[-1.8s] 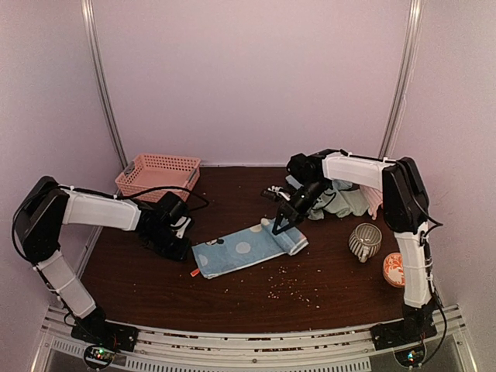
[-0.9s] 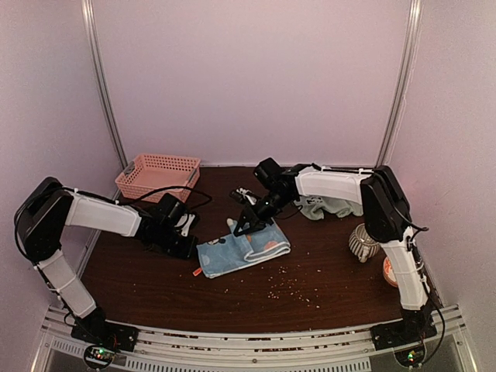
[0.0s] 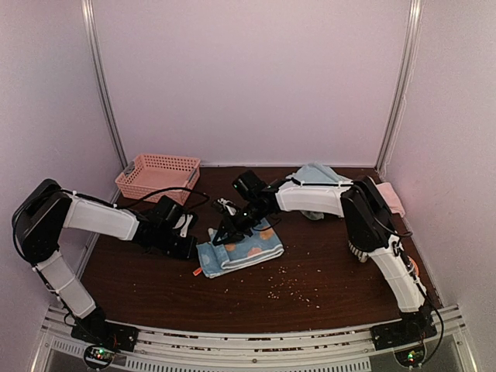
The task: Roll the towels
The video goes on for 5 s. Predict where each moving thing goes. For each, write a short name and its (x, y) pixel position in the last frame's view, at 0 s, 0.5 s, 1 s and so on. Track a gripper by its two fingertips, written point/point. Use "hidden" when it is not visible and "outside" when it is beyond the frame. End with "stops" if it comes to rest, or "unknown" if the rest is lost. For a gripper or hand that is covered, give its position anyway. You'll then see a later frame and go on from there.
blue polka-dot towel: (239, 250) (238, 251) (237, 251) (236, 251) (236, 251) (237, 254) (238, 257) (239, 261) (241, 259) (247, 248) (249, 245)
robot's left gripper: (197, 255)/(197, 255) (197, 255)/(198, 255) (196, 256)/(197, 256) (187, 239)/(187, 239) (224, 242)/(224, 242) (208, 262)/(209, 262) (205, 256)/(205, 256) (214, 237)/(214, 237) (224, 232)/(224, 232) (249, 218)/(249, 218) (232, 225)/(232, 225)
robot's right gripper: (215, 244)/(215, 244) (210, 251)/(211, 251) (203, 253)/(210, 254) (215, 241)/(221, 240) (249, 221)/(252, 220) (254, 239)/(256, 237) (259, 247)/(261, 246) (262, 283)/(264, 280) (271, 263)/(272, 259) (275, 261)/(277, 257) (275, 255)/(277, 252)

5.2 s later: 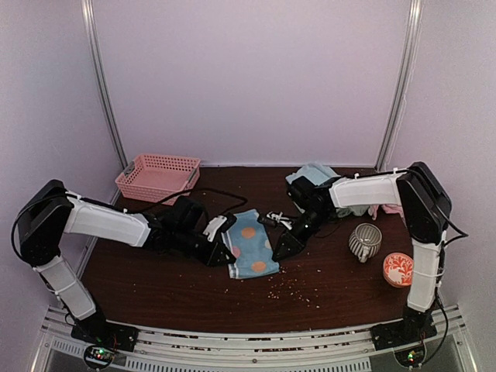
blue polka-dot towel: (250, 245) (250, 247) (251, 248) (251, 248) (252, 248) (253, 247) (253, 247) (253, 247) (255, 248) (257, 251) (259, 253)
robot's left gripper: (234, 259)/(234, 259) (243, 280)/(243, 281) (238, 277)/(238, 277) (251, 212)/(251, 212) (262, 229)/(262, 229) (230, 186)/(252, 200) (201, 202)/(226, 222) (201, 213)/(216, 227) (197, 225)/(208, 235) (199, 227)/(209, 237) (239, 270)/(244, 288)
robot's right gripper: (273, 260)/(274, 258) (273, 271)/(274, 270) (273, 270)/(274, 269) (302, 195)/(306, 191) (311, 193)/(326, 183) (319, 181)/(335, 167) (293, 225)/(302, 201) (269, 275)/(269, 256) (264, 283)/(263, 270) (265, 279)/(264, 278) (274, 279)/(274, 278)

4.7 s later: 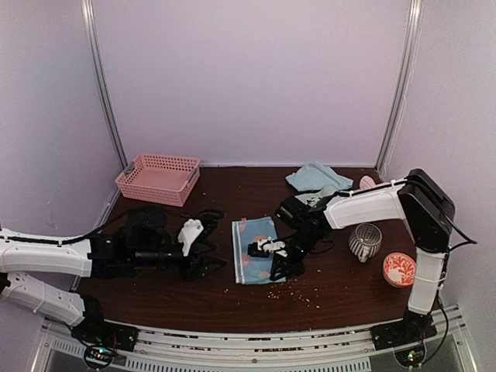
blue polka-dot towel: (258, 252) (261, 253) (261, 253) (261, 253) (263, 256) (263, 256) (264, 255) (264, 255) (264, 257) (261, 268) (261, 269)
robot's left gripper: (217, 247)/(225, 262) (264, 267)/(269, 287) (264, 272)/(267, 290) (264, 278)/(265, 284) (267, 287)/(267, 288) (264, 283)/(265, 283) (270, 282)/(270, 282) (270, 282)/(270, 282) (267, 280)/(270, 282) (227, 241)/(238, 250) (254, 246)/(260, 266)
robot's right gripper: (272, 279)/(271, 278) (276, 281)/(276, 280) (276, 281)/(276, 280) (276, 281)/(276, 281) (290, 257)/(289, 252) (322, 237)/(321, 228) (291, 284)/(289, 276) (282, 286)/(279, 273) (273, 280)/(272, 277) (272, 300)/(272, 298) (271, 296)/(271, 296)

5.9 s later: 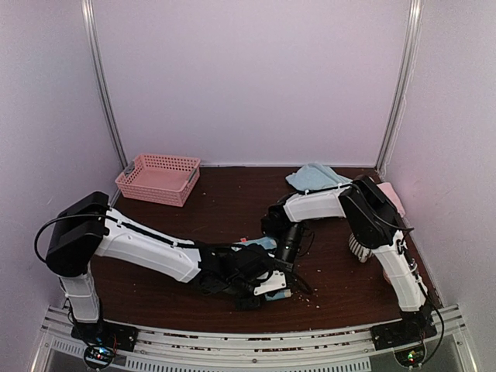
blue polka-dot towel: (262, 270) (263, 270) (265, 269) (266, 269) (266, 269) (264, 270) (261, 275) (262, 272) (264, 273) (265, 273) (271, 282)
robot's left gripper: (262, 288)/(263, 299) (266, 295)/(266, 297) (266, 293)/(267, 294) (270, 294)/(270, 294) (270, 294)/(270, 294) (268, 293)/(270, 294) (221, 219)/(232, 229) (258, 253)/(261, 273) (263, 279)/(263, 296) (262, 293)/(262, 297) (265, 303)/(265, 306)
robot's right gripper: (272, 295)/(272, 295) (278, 274)/(278, 272) (307, 201)/(305, 195) (297, 291)/(292, 280) (279, 298)/(275, 283) (276, 295)/(275, 291) (271, 300)/(270, 297) (270, 296)/(270, 296) (270, 297)/(270, 296) (271, 297)/(271, 297) (280, 240)/(280, 233)

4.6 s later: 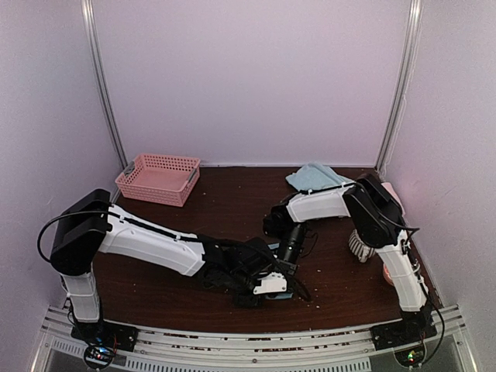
blue polka-dot towel: (265, 274) (273, 284) (274, 282) (275, 282) (275, 283) (272, 283) (271, 278) (271, 279) (272, 279) (273, 280) (275, 282)
robot's left gripper: (263, 294)/(262, 297) (268, 305)/(268, 307) (273, 300)/(274, 301) (275, 303)/(275, 303) (275, 303)/(275, 303) (243, 267)/(248, 273) (264, 251)/(269, 271) (268, 285)/(267, 303) (268, 285)/(267, 297) (270, 290)/(270, 296) (272, 296)/(272, 301)
robot's right gripper: (273, 297)/(273, 296) (282, 212)/(283, 204) (300, 273)/(287, 245) (296, 304)/(291, 288) (285, 303)/(283, 297) (282, 301)/(281, 299) (278, 291)/(278, 290) (278, 291)/(279, 290) (280, 292)/(280, 291) (291, 264)/(292, 261) (284, 270)/(285, 268)

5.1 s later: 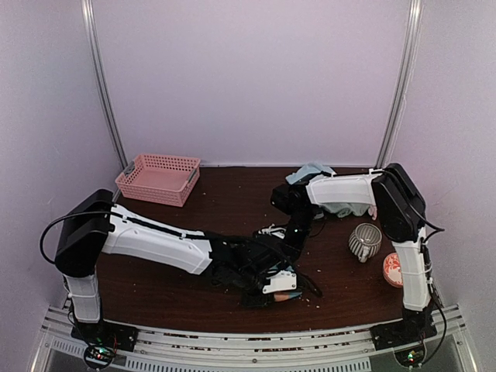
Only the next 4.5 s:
blue polka-dot towel: (275, 283) (281, 288) (284, 283) (283, 283) (282, 283) (280, 279) (278, 278) (281, 280) (282, 280) (289, 284)
robot's left gripper: (272, 296)/(272, 301) (279, 298)/(279, 302) (282, 295)/(283, 296) (281, 295)/(283, 296) (279, 293)/(282, 296) (241, 250)/(248, 259) (275, 273)/(277, 293) (278, 279)/(277, 296) (279, 285)/(279, 292) (286, 292)/(285, 297)
robot's right gripper: (282, 269)/(283, 266) (283, 224)/(284, 220) (318, 250)/(308, 230) (300, 300)/(294, 282) (288, 295)/(286, 290) (283, 291)/(282, 288) (282, 288)/(282, 287) (284, 291)/(284, 290) (287, 290)/(287, 288) (293, 246)/(291, 241)

